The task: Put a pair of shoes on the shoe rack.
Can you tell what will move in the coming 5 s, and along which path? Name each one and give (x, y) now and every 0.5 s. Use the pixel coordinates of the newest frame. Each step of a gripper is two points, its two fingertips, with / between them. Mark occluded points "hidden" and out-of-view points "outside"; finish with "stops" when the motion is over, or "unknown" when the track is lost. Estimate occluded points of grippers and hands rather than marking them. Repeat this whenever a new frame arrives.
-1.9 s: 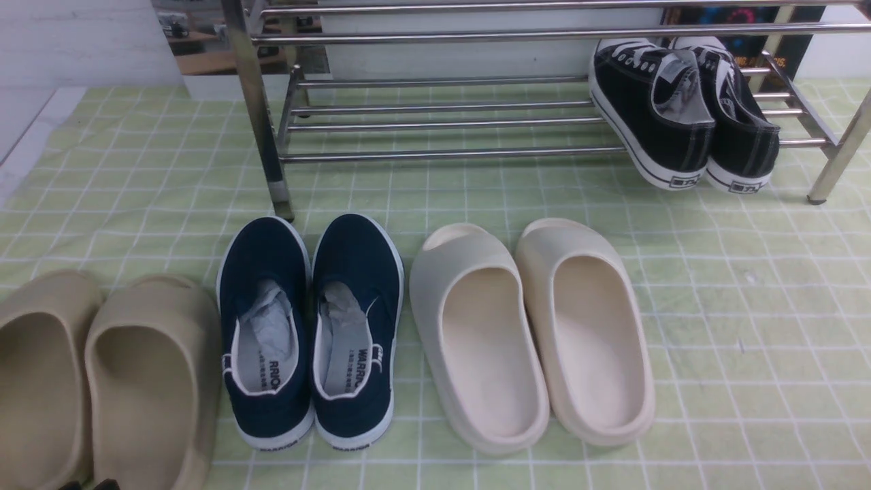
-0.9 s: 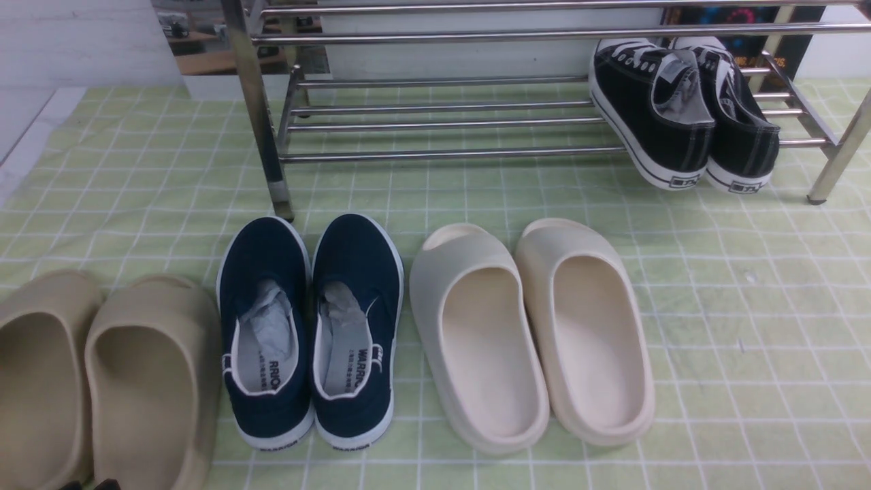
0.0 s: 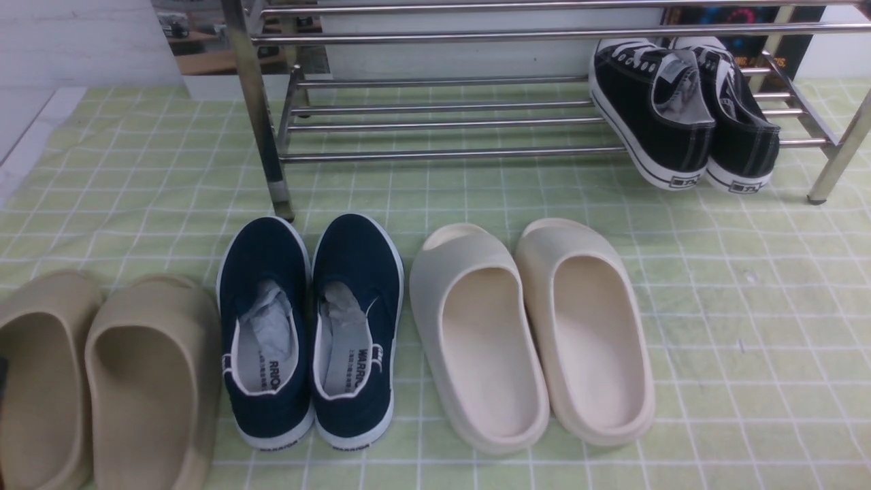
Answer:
navy slip-on shoe: (267, 331) (267, 331) (267, 331) (267, 331) (272, 264) (304, 196) (355, 185) (376, 180) (391, 132) (392, 112) (390, 109)
robot's left gripper: outside outside (140, 270)/(140, 270) (217, 343)/(261, 331) (234, 326)/(236, 325) (306, 201)/(309, 201) (341, 185)/(343, 184) (346, 181)/(348, 181) (375, 114)/(377, 114) (374, 109)/(378, 108) (353, 82)/(390, 70)

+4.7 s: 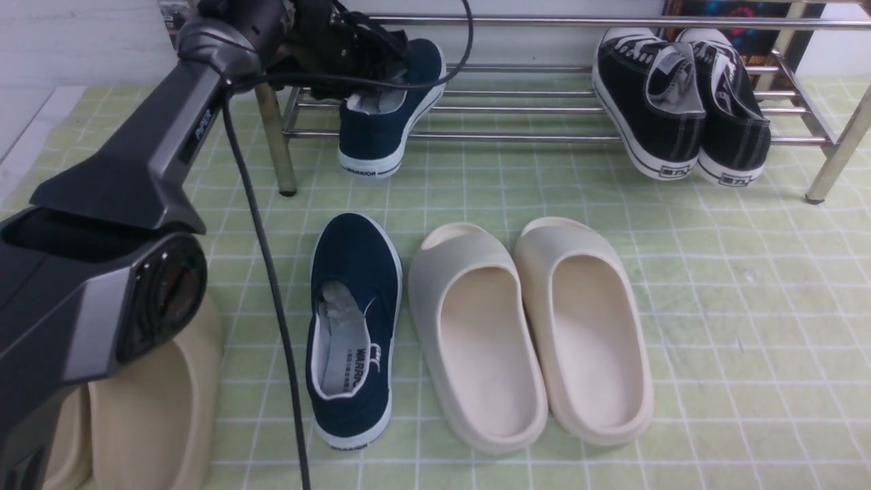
navy slip-on shoe: (355, 331) (355, 331) (355, 331) (355, 331) (355, 331) (346, 287) (362, 214) (450, 127) (472, 128) (483, 90) (481, 104)
robot's left gripper: (368, 92)/(389, 85) (341, 60)/(366, 55) (363, 179)/(363, 179) (385, 145)/(385, 145) (313, 233)/(349, 227) (331, 358)/(332, 358) (324, 235)/(326, 235) (434, 143)/(435, 143) (463, 144)/(465, 143) (474, 104)/(477, 103) (466, 91)/(500, 79)

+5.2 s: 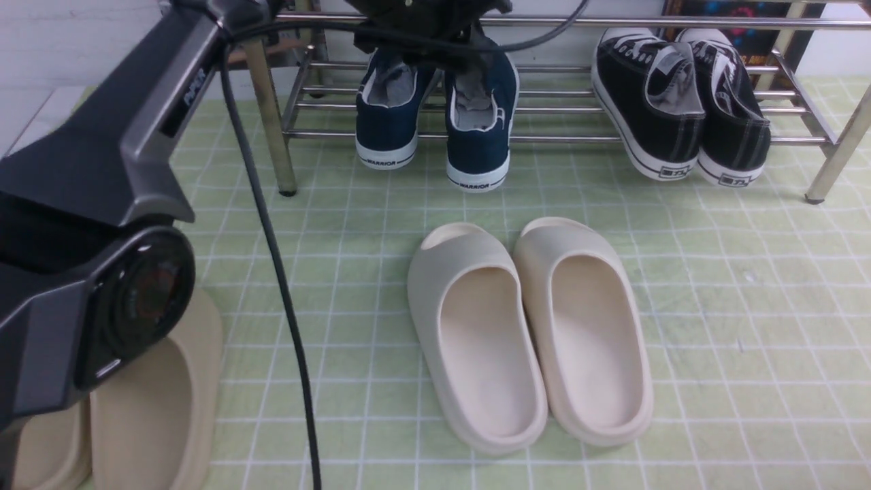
robot's left gripper: (481, 61)/(504, 53) (503, 177)/(503, 177) (495, 148)/(495, 148) (466, 156)/(466, 156) (405, 150)/(405, 150) (402, 130)/(402, 130) (280, 93)/(280, 93) (139, 333)/(139, 333) (128, 471)/(128, 471) (63, 481)/(63, 481) outside

